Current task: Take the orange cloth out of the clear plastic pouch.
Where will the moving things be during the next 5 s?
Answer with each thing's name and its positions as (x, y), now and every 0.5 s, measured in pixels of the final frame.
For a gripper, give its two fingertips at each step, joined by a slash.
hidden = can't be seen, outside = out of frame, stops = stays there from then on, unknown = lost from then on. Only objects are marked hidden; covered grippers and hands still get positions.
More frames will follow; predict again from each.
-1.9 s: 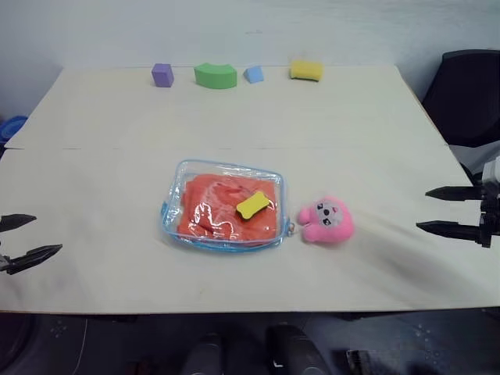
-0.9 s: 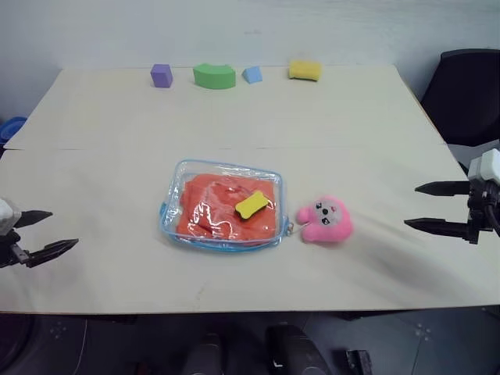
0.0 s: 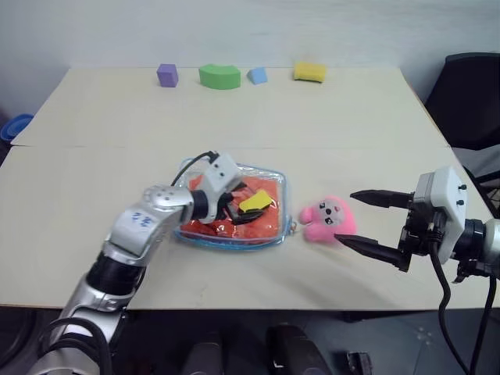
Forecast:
yellow and black eraser: (253, 205) (261, 205) (140, 171) hidden hidden hidden (74, 214) (74, 214) (74, 214) hidden hidden
clear plastic pouch with blue trim: (227, 206) (227, 206) (227, 206) (227, 206) (227, 206) (227, 206) (230, 208) (235, 207) (233, 206) (234, 206) (237, 208)
pink plush toy: (327, 221) (327, 221) (327, 221) (327, 221) (327, 221) (327, 221) (327, 221) (327, 221) (327, 221) (330, 241) (310, 261)
left gripper: (247, 185)/(264, 212) (254, 202)/(272, 215) (140, 165)/(155, 170) (117, 184)/(127, 195) (151, 194)/(156, 220) (180, 203)/(178, 241) (188, 227)/(188, 244) (198, 234)/(199, 242) (204, 220)/(206, 247) (205, 209)/(209, 236) (232, 203)/(235, 229)
right gripper: (350, 195)/(334, 235) (352, 195)/(334, 234) (321, 187)/(311, 229) (306, 189)/(300, 232) (312, 193)/(305, 235) (319, 197)/(310, 237) (328, 202)/(317, 242) (348, 203)/(327, 232) (355, 208)/(330, 227) (344, 237)/(335, 243) (327, 255)/(321, 265)

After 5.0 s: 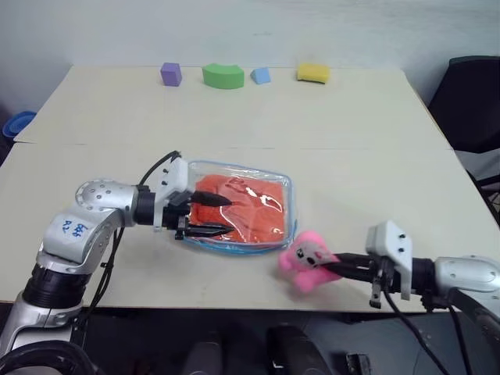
pink plush toy: (310, 261) (299, 276) (302, 280) (314, 279) (317, 277) (315, 279) (319, 252) (310, 250) (304, 257) (302, 258) (294, 254)
left gripper: (232, 203)/(235, 229) (246, 211)/(248, 237) (295, 237)/(286, 265) (307, 253)/(294, 279) (323, 242)/(314, 272) (320, 262)/(314, 278) (318, 238)/(317, 246) (308, 234)/(308, 241) (304, 242)/(304, 249) (303, 242)/(302, 249) (292, 242)/(292, 248)
right gripper: (327, 255)/(321, 265) (308, 260)/(305, 290) (317, 263)/(312, 298) (330, 255)/(325, 292) (363, 247)/(357, 284) (359, 236)/(353, 272) (337, 228)/(333, 264) (318, 222)/(315, 255) (291, 216)/(292, 247) (290, 225)/(291, 235) (287, 225)/(288, 228)

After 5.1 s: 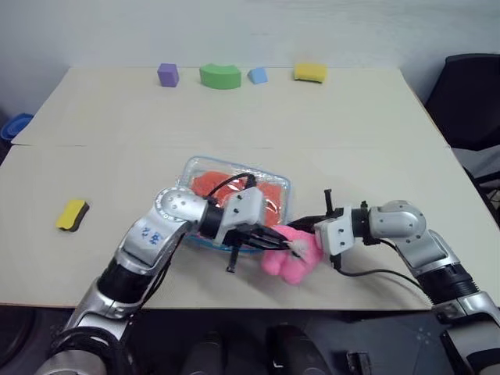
clear plastic pouch with blue trim: (231, 206) (240, 206) (250, 205) (233, 209) (233, 209) (235, 210) (233, 209) (235, 204) (248, 205) (270, 216) (271, 220)
orange cloth: (234, 208) (243, 207) (252, 206) (232, 214) (232, 214) (234, 214) (233, 213) (235, 208) (250, 207) (273, 220) (274, 221)
pink plush toy: (292, 253) (258, 253) (223, 254) (143, 233) (187, 240) (189, 234) (187, 233) (184, 231) (169, 231) (145, 228) (167, 245)
left gripper: (289, 241)/(289, 248) (252, 244)/(254, 250) (215, 247)/(218, 253) (131, 226)/(135, 229) (176, 230)/(180, 234) (179, 224)/(183, 228) (177, 224)/(181, 227) (174, 222)/(178, 226) (159, 224)/(163, 227) (134, 223)/(137, 226) (153, 235)/(163, 251)
right gripper: (286, 224)/(287, 227) (299, 218)/(300, 221) (311, 211)/(312, 214) (326, 208)/(327, 210) (284, 237)/(287, 259) (254, 240)/(257, 261) (261, 250)/(265, 269) (257, 241)/(260, 252) (286, 237)/(288, 239) (327, 238)/(328, 241) (327, 223)/(330, 259)

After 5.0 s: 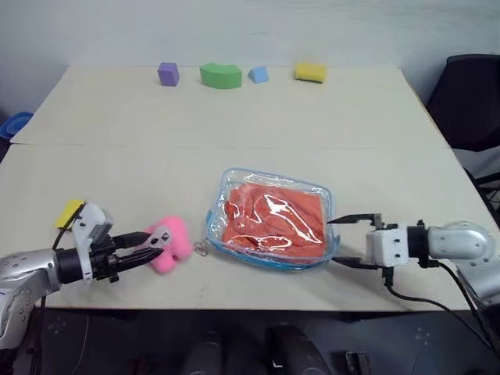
clear plastic pouch with blue trim: (271, 220) (273, 220) (276, 220) (285, 217) (292, 214) (291, 213) (290, 212) (287, 209) (278, 204) (271, 201) (263, 198)
orange cloth: (274, 221) (275, 221) (277, 221) (285, 217) (291, 214) (290, 213) (289, 212) (286, 209) (277, 205) (270, 202) (263, 198)
pink plush toy: (167, 245) (172, 241) (172, 241) (181, 243) (201, 247) (202, 248) (205, 247) (202, 247) (208, 248) stops
left gripper: (153, 235)/(163, 251) (167, 209)/(173, 236) (223, 217)/(217, 242) (234, 232)/(235, 238) (250, 229)/(252, 233) (250, 232)/(252, 237) (251, 234)/(253, 239) (252, 228)/(255, 233) (250, 230)/(253, 235) (248, 230)/(251, 234) (246, 230)/(248, 234)
right gripper: (327, 223)/(330, 259) (347, 234)/(345, 280) (330, 234)/(320, 277) (327, 240)/(317, 276) (311, 242)/(303, 260) (311, 240)/(295, 258) (322, 232)/(295, 251) (324, 227)/(302, 247) (315, 219)/(291, 238) (308, 212)/(286, 233) (302, 206)/(281, 228)

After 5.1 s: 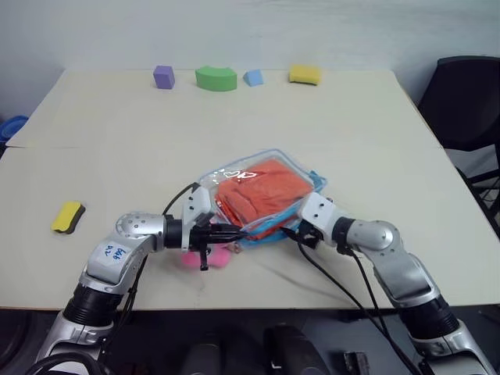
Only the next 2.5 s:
clear plastic pouch with blue trim: (262, 198) (264, 195) (274, 194) (290, 193) (265, 197) (269, 209)
orange cloth: (262, 197) (263, 195) (280, 220) (306, 262) (395, 233) (373, 194)
pink plush toy: (206, 247) (207, 245) (209, 241) (211, 236) (198, 252) (196, 266)
left gripper: (245, 230)/(248, 234) (247, 226)/(249, 230) (243, 214)/(245, 218) (237, 198)/(239, 201) (223, 223)/(226, 227) (225, 237)/(229, 244)
right gripper: (301, 205)/(280, 227) (283, 202)/(275, 218) (298, 231)/(297, 238) (332, 273)/(334, 277) (422, 244)/(422, 248) (386, 207)/(381, 214)

